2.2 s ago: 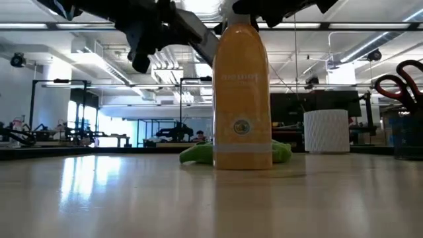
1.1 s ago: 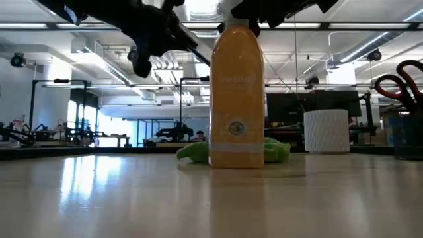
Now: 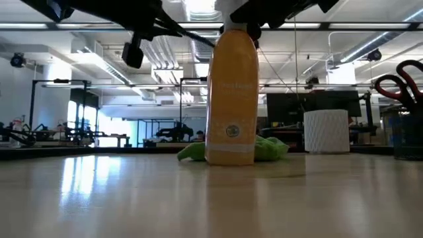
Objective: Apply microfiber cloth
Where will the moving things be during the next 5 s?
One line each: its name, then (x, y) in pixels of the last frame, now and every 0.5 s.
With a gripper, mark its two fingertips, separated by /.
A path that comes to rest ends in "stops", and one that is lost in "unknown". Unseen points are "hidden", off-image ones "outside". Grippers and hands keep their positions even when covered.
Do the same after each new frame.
orange spray bottle: (233, 89) (236, 89) (240, 89) (241, 89) (239, 89) (235, 89) (231, 90) (222, 91) (217, 92) stops
tablet in teal case: (195, 36) (188, 52) (181, 68) (184, 73) (182, 68) (182, 52) (177, 43) (174, 35) (174, 32) (172, 36) (168, 42)
left gripper: (186, 30)/(182, 37) (188, 43)/(185, 46) (190, 56)/(187, 54) (194, 60)/(191, 58) (188, 57)/(186, 55) (183, 42)/(182, 40) (175, 33)/(175, 32) (171, 26)/(173, 26) (171, 22)/(173, 22) (170, 25)/(172, 26) (166, 31)/(168, 32)
right gripper: (230, 18)/(221, 30) (231, 18)/(220, 32) (232, 17)/(219, 33) (232, 17)/(219, 34) (231, 19)/(219, 34) (229, 22)/(219, 35) (223, 26)/(216, 37) (215, 33)/(215, 41) (213, 37)/(218, 42) (217, 26)/(222, 37) (223, 20)/(225, 34)

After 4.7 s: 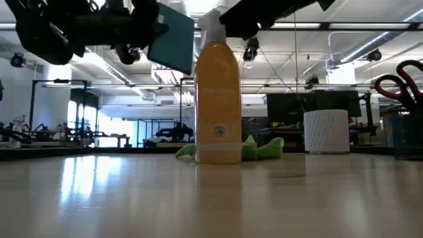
orange spray bottle: (217, 93) (215, 92) (215, 92) (215, 92) (211, 92) (209, 93) (208, 93) (207, 93) (207, 93) (206, 94) (200, 96)
tablet in teal case: (171, 38) (165, 44) (164, 50) (164, 53) (164, 55) (163, 57) (159, 49) (154, 33) (154, 25) (155, 13) (155, 11)
left gripper: (169, 28)/(171, 28) (163, 34)/(166, 34) (163, 40)/(166, 41) (163, 43)/(166, 44) (164, 45)/(166, 46) (164, 46)/(166, 47) (160, 36)/(162, 37) (155, 18)/(157, 18) (153, 5)/(155, 7) outside outside
right gripper: (219, 20)/(225, 33) (226, 20)/(225, 34) (225, 24)/(231, 44) (226, 20)/(230, 46) (219, 13)/(209, 44) (214, 14)/(192, 48) (207, 20)/(182, 45) (191, 26)/(168, 41) (182, 28)/(164, 42) (181, 26)/(170, 39) (182, 36)/(176, 45)

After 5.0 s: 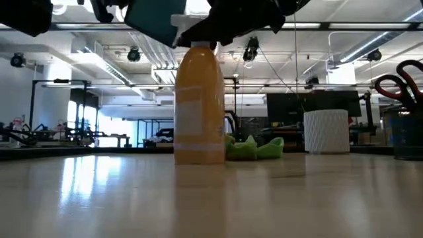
orange spray bottle: (200, 96) (240, 100) (281, 93) (311, 99) (320, 105) stops
green microfiber cloth: (230, 149) (249, 148) (249, 148) (249, 148) (249, 148) (249, 148) (249, 148) (228, 149) (201, 151) (186, 152) (172, 153)
tablet in teal case: (155, 11) (156, 13) (155, 15) (158, 21) (158, 24) (151, 29) (140, 42) (133, 50) (139, 61) (161, 82) (183, 104)
left gripper: outside outside outside (161, 7)/(162, 5) (159, 6)/(160, 5) (154, 11)/(155, 10) (144, 25)/(145, 24) (138, 34)/(139, 32) (144, 45)/(145, 43) (163, 68)/(164, 65) (183, 90)/(184, 87)
right gripper: (182, 36)/(176, 45) (213, 59)/(223, 58) (255, 53)/(262, 56) (285, 59)/(293, 62) (284, 42)/(294, 49) (262, 43)/(272, 50) (233, 100)/(239, 102) (208, 134)/(214, 134) (193, 138)/(202, 138) (190, 119)/(196, 119) (186, 100)/(191, 100)

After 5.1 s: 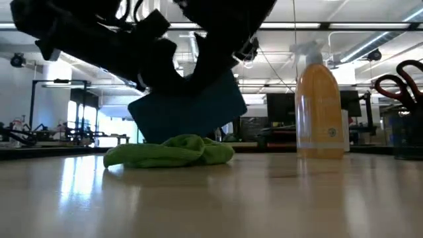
green microfiber cloth: (169, 153) (113, 151) (114, 151) (115, 153) (116, 154) (116, 154) (116, 155) (113, 154) (109, 153) stops
tablet in teal case: (187, 108) (147, 129) (133, 110) (136, 132) (139, 145) (139, 149) (138, 148) (135, 140) (130, 128) (136, 102) (131, 126)
left gripper: (186, 95)/(188, 91) (161, 121)/(157, 120) (147, 102)/(144, 100) (155, 139)/(152, 138) (140, 131)/(141, 123) (128, 135)/(132, 126) (120, 147)/(124, 141) (120, 134)/(123, 130) (126, 105)/(127, 102) (118, 45)/(121, 42) (113, 26)/(116, 22)
right gripper: (186, 97)/(190, 96) (200, 95)/(205, 98) (196, 95)/(200, 97) (186, 100)/(190, 102) (175, 114)/(180, 116) (172, 126)/(178, 131) (176, 138)/(183, 147) (175, 136)/(181, 145) (172, 124)/(176, 131) (165, 90)/(171, 94) (156, 107)/(161, 110)

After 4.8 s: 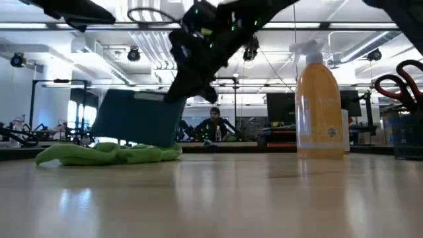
green microfiber cloth: (109, 153) (109, 153) (109, 153) (109, 153) (109, 153) (109, 153) (110, 154) (112, 155) (116, 155) (120, 156) (126, 156)
tablet in teal case: (138, 118) (120, 138) (127, 145) (132, 150) (132, 151) (133, 152) (133, 153) (133, 154) (134, 154) (136, 152) (140, 151)
left gripper: (114, 23)/(116, 20) (113, 29)/(116, 26) (111, 91)/(114, 87) (111, 143)/(114, 139) (110, 150)/(116, 146) (117, 152)/(123, 148) (118, 152)/(124, 148) (120, 153)/(126, 149) (116, 145)/(120, 142) (107, 136)/(111, 134) (109, 144)/(115, 141)
right gripper: (163, 100)/(169, 102) (145, 119)/(151, 122) (162, 130)/(168, 133) (171, 136)/(177, 140) (167, 132)/(176, 141) (166, 147)/(173, 149) (154, 146)/(159, 149) (145, 147)/(150, 150) (143, 150)/(148, 153) (136, 151)/(142, 154) (122, 151)/(127, 154)

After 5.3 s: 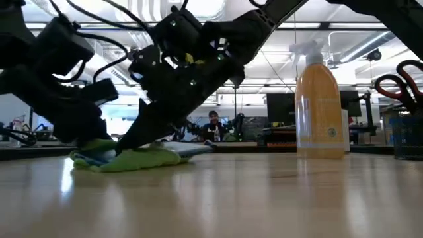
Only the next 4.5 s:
green microfiber cloth: (129, 157) (127, 157) (125, 157) (128, 157) (131, 155) (132, 154) (131, 154) (136, 154) (140, 153) (151, 152)
tablet in teal case: (142, 151) (143, 151) (143, 152) (145, 152) (146, 150) (147, 148) (147, 149) (148, 151) (149, 151) (154, 150)
left gripper: (110, 149)/(117, 145) (116, 138)/(121, 135) (121, 128)/(126, 125) (102, 117)/(113, 112) (98, 138)/(109, 132) (91, 156)/(99, 151) (80, 150)/(86, 147) (73, 156)/(79, 152) (84, 154)/(90, 149) (117, 140)/(121, 137)
right gripper: (114, 151)/(119, 155) (109, 149)/(115, 152) (104, 147)/(111, 150) (110, 147)/(116, 150) (117, 145)/(124, 147) (133, 124)/(139, 127) (121, 134)/(127, 136) (114, 148)/(120, 150) (124, 148)/(130, 150) (157, 149)/(164, 150)

